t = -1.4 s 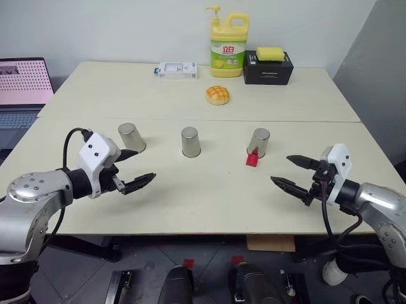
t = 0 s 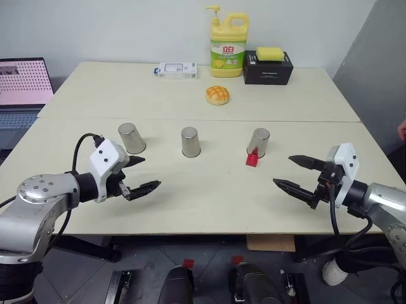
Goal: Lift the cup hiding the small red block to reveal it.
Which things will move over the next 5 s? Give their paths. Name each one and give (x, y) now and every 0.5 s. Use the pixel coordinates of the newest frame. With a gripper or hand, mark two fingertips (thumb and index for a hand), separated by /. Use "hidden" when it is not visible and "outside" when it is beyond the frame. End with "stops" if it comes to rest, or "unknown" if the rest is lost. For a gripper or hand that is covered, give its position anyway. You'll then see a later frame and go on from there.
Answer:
steel cup: (258, 143) (258, 143) (255, 138) (245, 155) (221, 150) (197, 146) (197, 146) (197, 146) (183, 118) (166, 141) (166, 141)
steel cup: (191, 142) (191, 142) (191, 142) (201, 142) (227, 142) (252, 143) stops
small red block: (252, 160) (252, 160) (252, 160) hidden hidden hidden hidden hidden (195, 151) stops
left gripper: (161, 182)/(145, 159) (160, 181)/(144, 159) (162, 181)/(146, 159) (166, 178)/(151, 156) (175, 169)/(159, 149) (183, 160)/(166, 143) (199, 149)/(184, 133) (208, 146)/(193, 131) (197, 118)/(180, 105) (179, 139)/(164, 127) (180, 134)/(162, 123)
right gripper: (273, 179)/(288, 157) (272, 179)/(287, 157) (271, 179)/(286, 157) (265, 180)/(280, 157) (254, 178)/(268, 154) (244, 177)/(256, 152) (241, 192)/(253, 167) (240, 194)/(252, 170) (239, 195)/(252, 170) (239, 193)/(251, 168) (237, 193)/(249, 167)
hand on the left: (405, 139)/(401, 137) (353, 132)/(338, 126) (288, 134)/(267, 132) (272, 153)/(252, 151) (294, 131)/(278, 130) (317, 110)/(305, 108) outside outside outside outside outside

